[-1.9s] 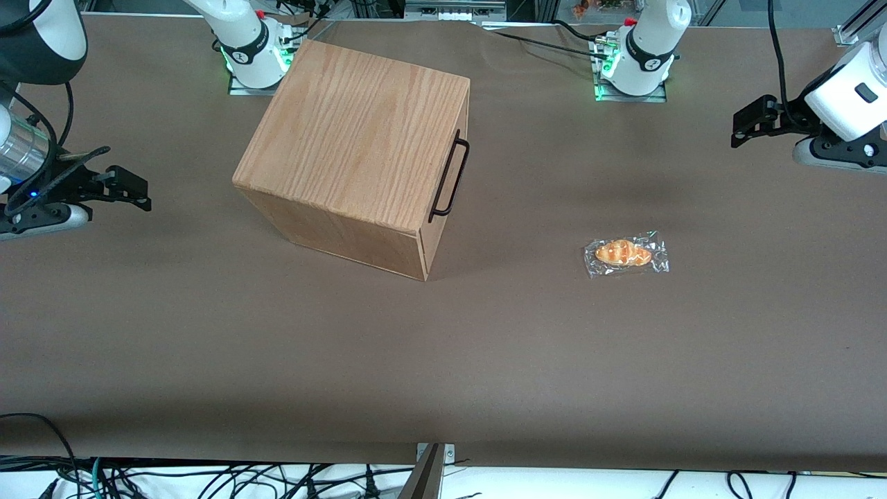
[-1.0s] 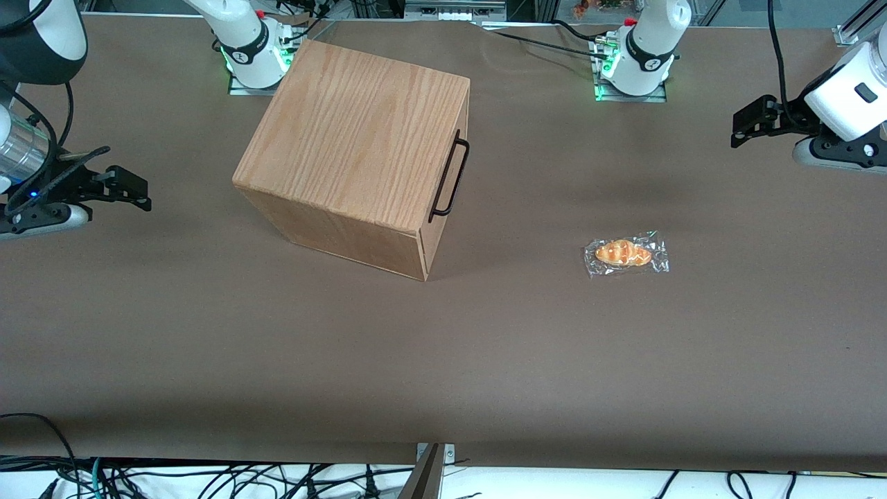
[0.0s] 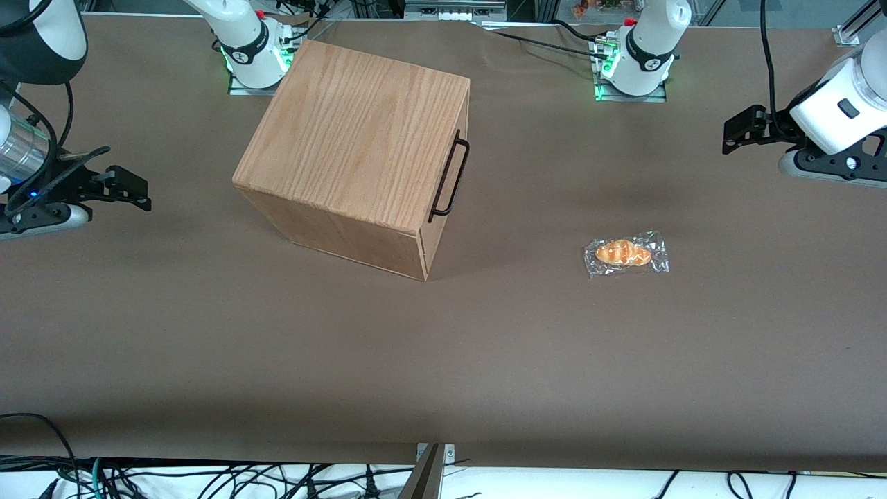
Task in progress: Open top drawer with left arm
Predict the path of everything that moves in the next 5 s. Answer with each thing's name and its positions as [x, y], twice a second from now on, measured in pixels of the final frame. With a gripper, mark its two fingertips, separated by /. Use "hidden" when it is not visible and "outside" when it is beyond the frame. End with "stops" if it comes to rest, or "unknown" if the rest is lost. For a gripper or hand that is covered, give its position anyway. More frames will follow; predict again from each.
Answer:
wooden top drawer with black handle: [377, 154] [377, 154] [377, 154] [377, 154] [377, 154] [377, 154] [377, 154] [380, 155] [393, 158] [409, 163] [424, 166]
gripper: [726, 148]/[785, 156] [732, 149]/[791, 156] [698, 154]/[753, 164] [580, 153]/[630, 170] [495, 157]/[540, 174] [464, 175]/[505, 190] [457, 176]/[497, 192] [459, 178]/[496, 195] [470, 185]/[501, 200] [489, 195]/[521, 208] [503, 200]/[535, 214]

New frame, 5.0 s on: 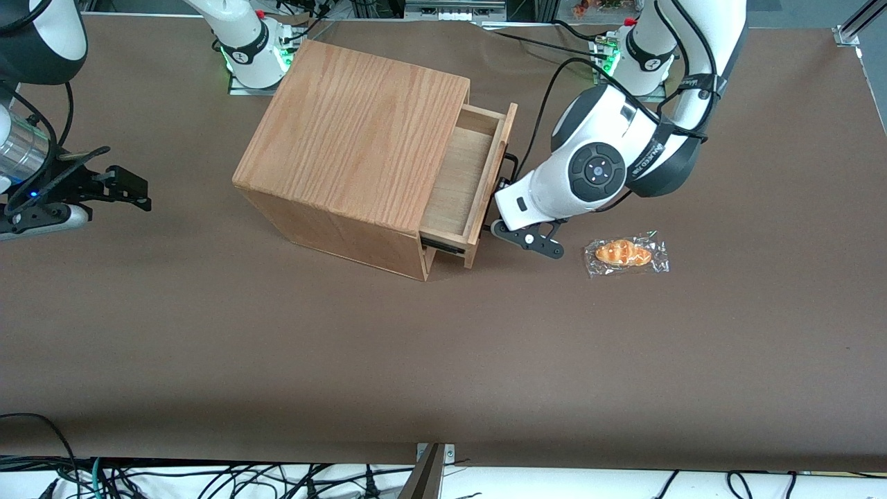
wooden top drawer with black handle: [424, 166] [433, 169] [440, 171] [445, 173] [449, 173] stops
gripper: [503, 200]/[534, 214] [513, 204]/[545, 217] [519, 206]/[551, 219] [524, 208]/[556, 221] [528, 209]/[560, 222] [533, 206]/[567, 219] [534, 206]/[567, 219] [529, 198]/[562, 212] [533, 194]/[567, 208] [597, 194]/[643, 208] [678, 190]/[733, 194]

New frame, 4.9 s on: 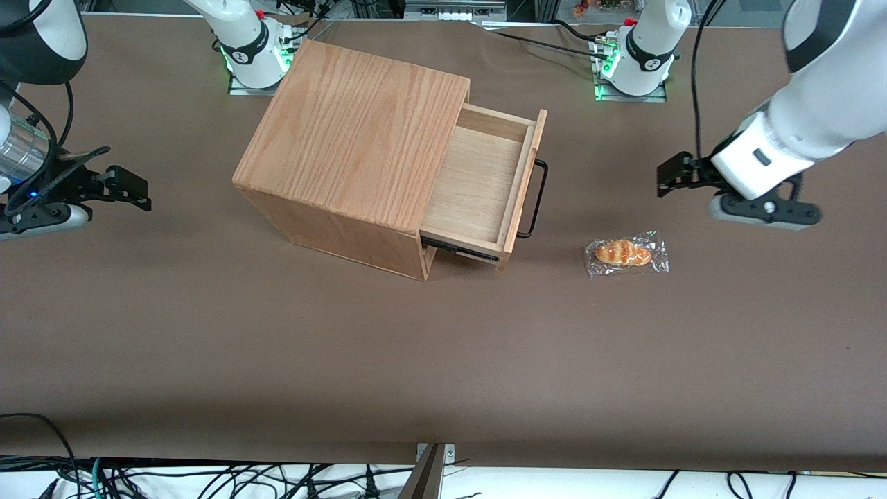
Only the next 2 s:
gripper: [662, 191]/[716, 198] [691, 167]/[747, 163] [694, 162]/[750, 162] [705, 165]/[761, 169] [705, 162]/[761, 167]

